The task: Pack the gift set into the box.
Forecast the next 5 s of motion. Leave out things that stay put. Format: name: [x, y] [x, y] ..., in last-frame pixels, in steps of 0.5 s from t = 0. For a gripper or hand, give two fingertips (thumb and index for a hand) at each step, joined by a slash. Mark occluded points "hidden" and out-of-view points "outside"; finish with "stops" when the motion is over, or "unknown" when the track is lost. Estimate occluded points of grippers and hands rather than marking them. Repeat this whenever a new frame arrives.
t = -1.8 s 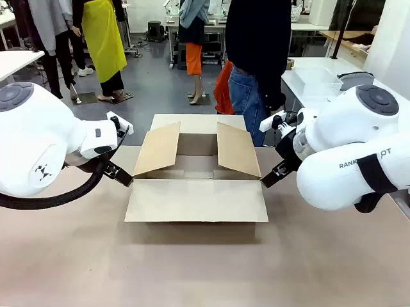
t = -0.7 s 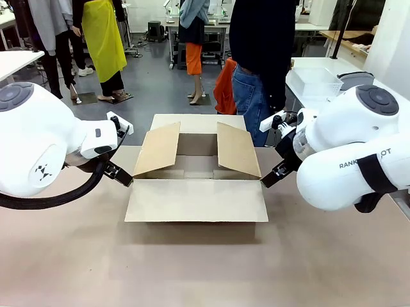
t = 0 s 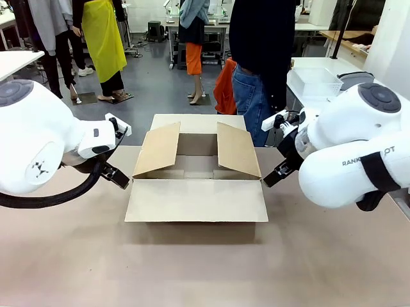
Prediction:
hand on the left: [286, 118]/[283, 123] [286, 119]/[282, 124] [286, 120]/[281, 125] [286, 120]/[281, 125] [281, 119]/[275, 125] [275, 119]/[269, 124] [275, 119]/[269, 124] [276, 120]/[271, 124] [275, 119]/[270, 124] [274, 120]/[269, 125] [273, 120]/[267, 126]
hand on the right: outside outside outside outside [327, 67]/[334, 69] outside [331, 54]/[338, 52] [318, 65]/[325, 65] [306, 77]/[312, 78] [306, 78]/[311, 79] outside
robot's left gripper: [124, 187]/[101, 173] [82, 160]/[61, 155] outside outside outside [131, 128]/[104, 144] [146, 132]/[116, 145] [153, 131]/[122, 142] [193, 129]/[160, 132] [203, 141]/[172, 141] [187, 148]/[158, 143]
robot's right gripper: [290, 168]/[268, 183] [339, 156]/[314, 158] outside outside outside [286, 149]/[264, 138] [256, 154]/[231, 152] [251, 156]/[226, 154] stops

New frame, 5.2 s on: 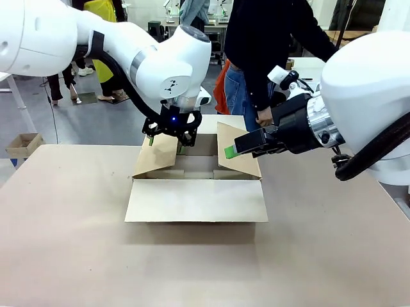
gray zippered pouch: hidden hidden [327, 62] [322, 69] [317, 76] [314, 80] hidden hidden hidden hidden hidden
hand on the left: [272, 120]/[265, 126] [273, 120]/[266, 126] [277, 120]/[272, 125] [276, 120]/[271, 125] [275, 121]/[270, 126] [275, 121]/[269, 126] outside outside [283, 121]/[277, 126] [279, 121]/[272, 127] [278, 122]/[270, 127]
hand on the right: outside outside [332, 55]/[344, 47] [329, 58]/[340, 53] [326, 62]/[337, 59] [325, 64]/[334, 62] outside outside outside outside outside
robot's left gripper: [181, 152]/[153, 144] [174, 150]/[146, 140] [152, 132]/[122, 123] [136, 128]/[105, 125] [120, 136]/[90, 138] [122, 140]/[92, 143] stops
robot's right gripper: [252, 156]/[227, 154] [252, 156]/[227, 154] [252, 156]/[227, 154] [252, 156]/[227, 154] [252, 156]/[227, 154] [252, 156]/[227, 154] [247, 158]/[217, 163] [256, 136]/[223, 141] [245, 125]/[215, 138] [228, 138]/[204, 151] [243, 136]/[219, 152]

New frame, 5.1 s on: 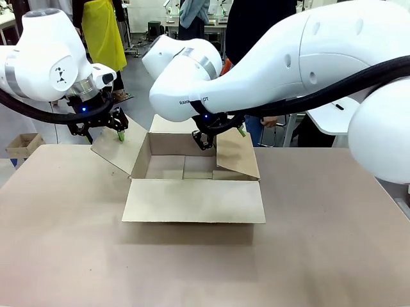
white plastic basket: hidden hidden [316, 82] hidden hidden hidden hidden [277, 98] [275, 96] [272, 94] [230, 110]
gray zippered pouch: hidden hidden hidden hidden hidden hidden hidden [277, 91] [274, 91] [269, 90] [229, 103]
hand on the left: [277, 122]/[270, 127] [263, 123]/[258, 129] outside [274, 122]/[270, 127] outside outside [266, 78]/[261, 94] [258, 80]/[257, 96] [249, 80]/[248, 97] [242, 77]/[236, 97] [197, 88]/[188, 101]
robot's right gripper: [244, 135]/[221, 151] [264, 120]/[239, 135] [298, 122]/[268, 133] [303, 150]/[274, 155] [303, 142]/[273, 148] stops

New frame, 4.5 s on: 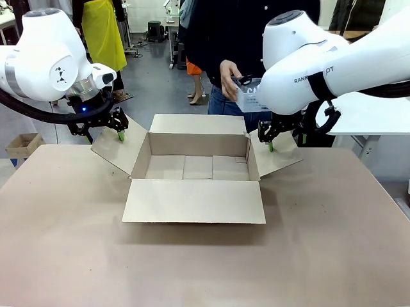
white plastic basket: [272, 94] [230, 110] [195, 127] [194, 149] [193, 162] stops
gray zippered pouch: [269, 90] [229, 103] [197, 118] [195, 143] [193, 158] stops
white digital clock: hidden hidden [201, 128] [200, 154] [199, 169] stops
marker with black cap: hidden hidden [234, 131] [233, 155] [232, 169] stops
hand on the left: [242, 77]/[236, 97] [197, 88]/[188, 101] [164, 98]/[152, 106] [176, 102]/[169, 112] [180, 109]/[176, 117] outside outside outside outside [146, 123]/[136, 128] [140, 119]/[113, 122]
hand on the right: outside outside [241, 106]/[246, 116] [231, 104]/[233, 115] [236, 113]/[237, 123] [246, 125]/[250, 132] [247, 127]/[250, 133] [247, 128]/[250, 135] outside [282, 118]/[289, 132] [276, 115]/[291, 140]
robot's left gripper: [121, 139]/[91, 142] [121, 139]/[91, 142] [121, 139]/[91, 142] [121, 139]/[91, 142] [122, 137]/[93, 140] [124, 125]/[96, 132] [124, 125]/[96, 132] [125, 123]/[98, 131] [80, 90]/[67, 113] outside/[12, 113] outside/[16, 103]
robot's right gripper: [303, 142]/[273, 148] [303, 142]/[273, 148] [303, 142]/[273, 148] [303, 142]/[273, 148] [301, 143]/[271, 148] [311, 128]/[282, 122] [311, 128]/[282, 122] [313, 127]/[286, 116] [334, 126]/[309, 111] [380, 128]/[381, 95] [367, 127]/[362, 97]

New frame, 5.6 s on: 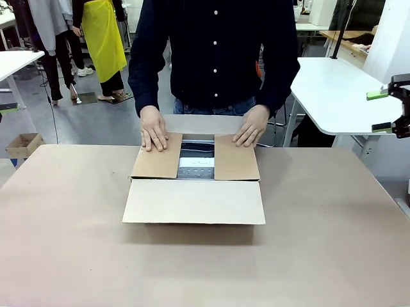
hand on the left: [168, 138]/[165, 148] [158, 139]/[159, 154] [129, 174]/[127, 191] [140, 164]/[130, 178] [152, 152]/[137, 162] [169, 135]/[154, 138] [172, 136]/[157, 144] [172, 136]/[156, 150] stops
hand on the right: [236, 135]/[233, 141] [241, 128]/[238, 139] [234, 137]/[258, 150] [216, 134]/[234, 142] [208, 137]/[220, 142] [230, 154]/[242, 168] [227, 148]/[241, 164] [222, 137]/[238, 152] stops
robot's left gripper: outside/[16, 106] outside/[16, 106] outside/[16, 106] outside/[16, 106] outside/[16, 106] outside/[15, 106] outside/[17, 106] [105, 97]/[120, 117] [123, 108]/[135, 122] [141, 127]/[149, 113] [149, 143]/[155, 119]
robot's right gripper: [371, 128]/[366, 98] [371, 128]/[366, 98] [371, 128]/[366, 98] [371, 128]/[366, 98] [371, 128]/[366, 98] [371, 128]/[366, 98] [370, 128]/[364, 98] [276, 123]/[264, 111] [258, 124]/[248, 120] [214, 138]/[221, 154] [219, 132]/[225, 153]

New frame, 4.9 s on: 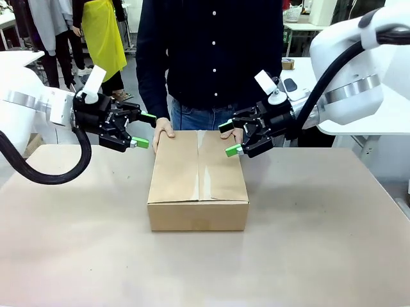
brown tape roll: [286, 64] [286, 64] [286, 64] [286, 64] [286, 64] [286, 64] [286, 64] [286, 64] [286, 64] [276, 66] [252, 71]
hand on the left: [172, 136]/[156, 150] [172, 136]/[156, 150] [172, 136]/[156, 150] [172, 137]/[156, 150] [172, 137]/[156, 150] outside outside outside outside [246, 106]/[241, 112] [247, 77]/[242, 86]
hand on the right: [222, 137]/[238, 152] [222, 137]/[238, 152] [222, 137]/[238, 152] [222, 137]/[238, 152] [222, 138]/[238, 152] outside outside outside outside [274, 63]/[280, 66] [261, 68]/[263, 82]
robot's left gripper: [150, 145]/[156, 120] [163, 165]/[172, 141] [177, 174]/[183, 152] [178, 175]/[181, 153] [173, 173]/[175, 152] stops
robot's right gripper: [220, 131]/[226, 152] [215, 142]/[221, 163] [214, 150]/[220, 168] [216, 152]/[221, 169] stops

